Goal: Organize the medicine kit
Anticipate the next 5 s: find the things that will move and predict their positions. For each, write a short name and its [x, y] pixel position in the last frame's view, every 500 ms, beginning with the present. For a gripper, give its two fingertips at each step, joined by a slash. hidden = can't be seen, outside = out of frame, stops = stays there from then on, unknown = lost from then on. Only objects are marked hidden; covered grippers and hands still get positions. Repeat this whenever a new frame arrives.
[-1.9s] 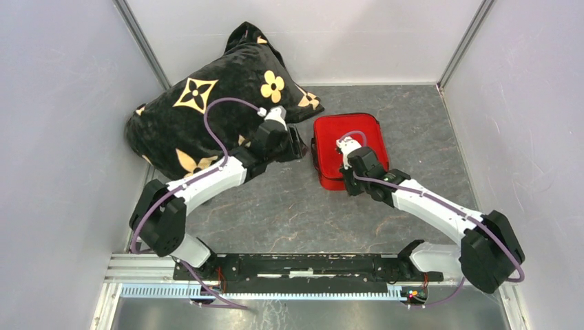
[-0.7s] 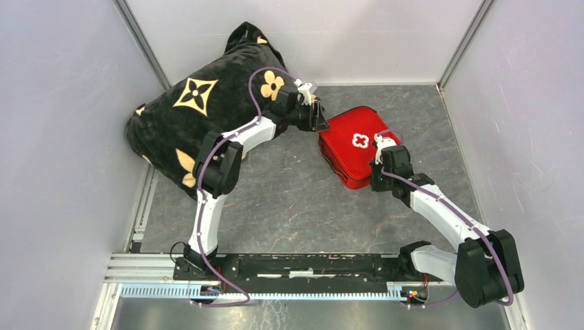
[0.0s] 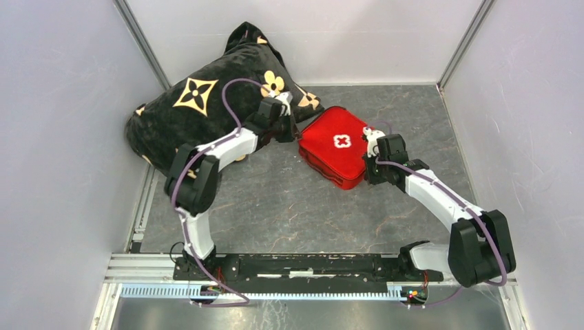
red first-aid kit: [339, 147] [292, 156] [292, 155] [294, 155] [301, 157] [309, 158] [315, 159] [316, 153] [317, 148] stops
robot's left gripper: [301, 137]/[301, 137] [246, 154]/[261, 150] [261, 169]/[281, 166] [273, 174]/[292, 169] [279, 170]/[288, 166] [283, 163]/[288, 161] [285, 161]/[288, 160] [284, 160]/[287, 159] [274, 165]/[289, 160] [268, 136]/[288, 132] [273, 122]/[291, 122]
robot's right gripper: [365, 177]/[365, 177] [328, 178]/[328, 178] [327, 175]/[327, 175] [328, 175]/[328, 175] [332, 179]/[332, 179] [321, 192]/[321, 192] [308, 200]/[308, 200] [318, 195]/[318, 195] [352, 170]/[352, 170] stops

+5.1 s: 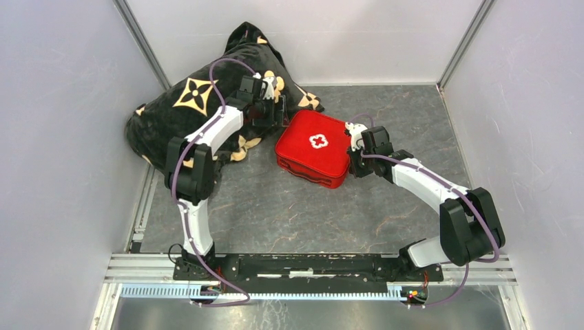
red first-aid kit: [317, 148] [318, 148] [320, 148] [321, 150] [316, 155] [312, 152] [305, 150] stops
robot's left gripper: [272, 124]/[289, 125] [285, 132]/[298, 133] [295, 129]/[295, 129] [297, 129]/[297, 129] [296, 128]/[296, 128] [289, 128]/[289, 128] [262, 156]/[272, 154] [284, 153]/[300, 158] [295, 154]/[309, 168] [300, 159]/[305, 165] [304, 160]/[304, 161]
robot's right gripper: [350, 171]/[350, 171] [350, 171]/[350, 171] [352, 172]/[352, 172] [346, 184]/[346, 184] [325, 196]/[325, 196] [328, 191]/[328, 191] [346, 162]/[346, 162] [346, 159]/[346, 159] [344, 160]/[344, 160] stops

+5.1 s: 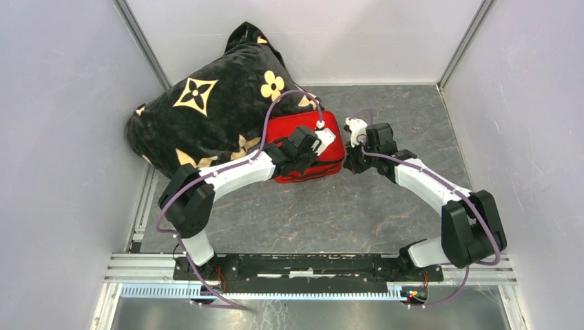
robot's left gripper: [304, 160]/[304, 161] [305, 161]/[306, 161] [304, 157]/[312, 165] [279, 128]/[291, 133] [273, 133]/[286, 136] [271, 135]/[285, 138] [271, 135]/[285, 139] [271, 135]/[285, 139] [271, 136]/[285, 139] [271, 135]/[285, 138] [271, 130]/[285, 133]
robot's right gripper: [343, 165]/[343, 165] [326, 173]/[326, 173] [330, 174]/[330, 174] [337, 170]/[337, 170] [335, 167]/[335, 167] [332, 166]/[332, 166] [330, 164]/[333, 162] [329, 161]/[334, 159] [327, 161]/[331, 160] [332, 160]/[332, 160] [349, 146]/[349, 146]

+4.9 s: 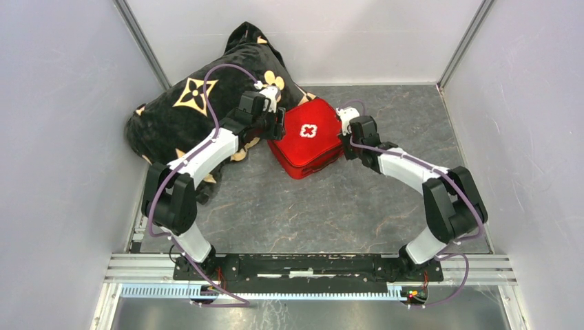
red first-aid kit: [308, 138] [315, 134] [310, 133] [310, 133] [313, 138] [311, 145] [309, 156] [308, 159] [308, 145] stops
robot's left gripper: [271, 130]/[285, 133] [279, 136]/[294, 141] [269, 133]/[287, 138] [271, 121]/[289, 124] [275, 134]/[289, 136] [274, 137]/[285, 138] [275, 136]/[286, 137] [277, 138]/[288, 140] [278, 156]/[298, 163] [299, 157]/[315, 176] [303, 154]/[314, 172]
robot's right gripper: [347, 148]/[347, 148] [353, 137]/[353, 137] [348, 138]/[348, 138] [350, 139]/[350, 139] [352, 139]/[352, 139] [344, 158]/[344, 158] [316, 188]/[316, 188] [321, 188]/[321, 188] [343, 147]/[343, 147] stops

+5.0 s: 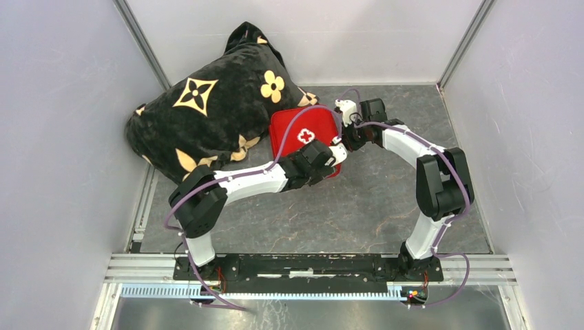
red first-aid kit: [307, 143] [311, 140] [312, 140] [312, 140] [324, 136] [325, 136] [325, 136] [330, 138] [343, 143] [360, 131] [365, 125]
robot's left gripper: [303, 154]/[314, 170] [306, 156]/[313, 166] [306, 155]/[313, 167] [298, 150]/[313, 166] [273, 129]/[295, 135] [287, 147]/[307, 145] [298, 149]/[307, 148] [304, 151]/[312, 150] [306, 155]/[317, 154] [287, 142]/[307, 139] [308, 108]/[326, 107]
robot's right gripper: [342, 147]/[342, 147] [347, 156]/[347, 156] [340, 171]/[340, 171] [333, 174]/[333, 174] [360, 156]/[360, 156] [360, 157]/[360, 157] [353, 160]/[353, 160] [327, 173]/[327, 173] [312, 175]/[312, 175] [366, 169]/[366, 169] [374, 160]/[374, 160]

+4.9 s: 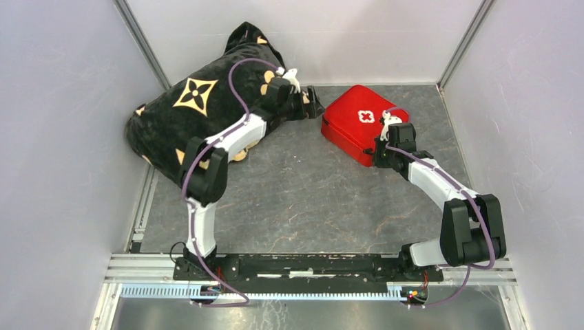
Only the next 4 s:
red first-aid kit: [365, 125] [365, 125] [352, 128] [331, 137] stops
robot's left gripper: [306, 112]/[325, 111] [320, 115]/[334, 115] [322, 119]/[324, 119] [293, 141]/[295, 141] [289, 138]/[292, 138] [276, 131]/[295, 129] [237, 134]/[263, 129] [212, 151]/[238, 144] [205, 152]/[231, 144]
robot's right gripper: [374, 160]/[374, 160] [372, 160]/[372, 160] [372, 161]/[372, 161] [354, 169]/[354, 169] [344, 174]/[344, 174] [356, 155]/[366, 153] [361, 151]/[371, 149] [368, 147]/[388, 144] [383, 154]/[410, 154]

